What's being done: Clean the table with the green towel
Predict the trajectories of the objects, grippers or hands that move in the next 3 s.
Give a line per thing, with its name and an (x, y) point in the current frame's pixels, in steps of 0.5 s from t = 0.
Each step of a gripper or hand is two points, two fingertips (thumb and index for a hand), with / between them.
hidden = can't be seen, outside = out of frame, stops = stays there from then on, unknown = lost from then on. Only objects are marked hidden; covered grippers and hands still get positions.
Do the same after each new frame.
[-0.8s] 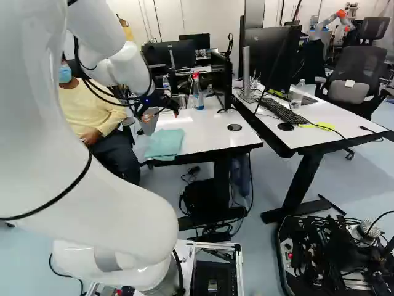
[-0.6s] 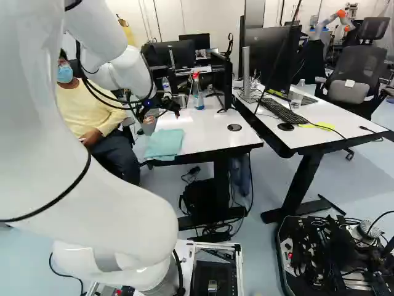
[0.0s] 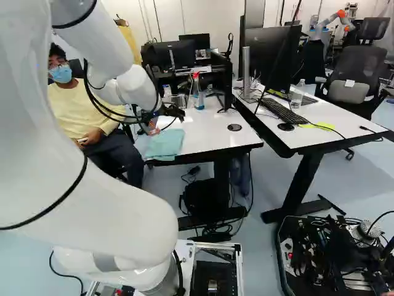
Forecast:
white game controller: hidden (354, 281) (373, 289) (360, 287) (351, 286) stops
operator's left hand: outside (337, 272)/(326, 267) (359, 288)/(345, 277) (346, 287)/(331, 276) (337, 286)/(322, 274) stops
operator's right hand: outside (360, 265)/(343, 268) (377, 279)/(361, 275) (366, 279)/(349, 272) (360, 278)/(341, 269) (358, 276)/(340, 266) (357, 277)/(336, 265)
seated person's left hand: (81, 142)/(84, 147) (84, 141)/(87, 147) (89, 139)/(93, 146) (89, 137)/(94, 143) stops
seated person's right hand: (84, 136)/(82, 144) (87, 136)/(86, 142) (91, 137)/(90, 142) stops
robot's right gripper: (157, 125)/(183, 122) (162, 128)/(188, 126) (166, 131)/(192, 130) (169, 133)/(195, 133) (170, 135)/(197, 135) stops

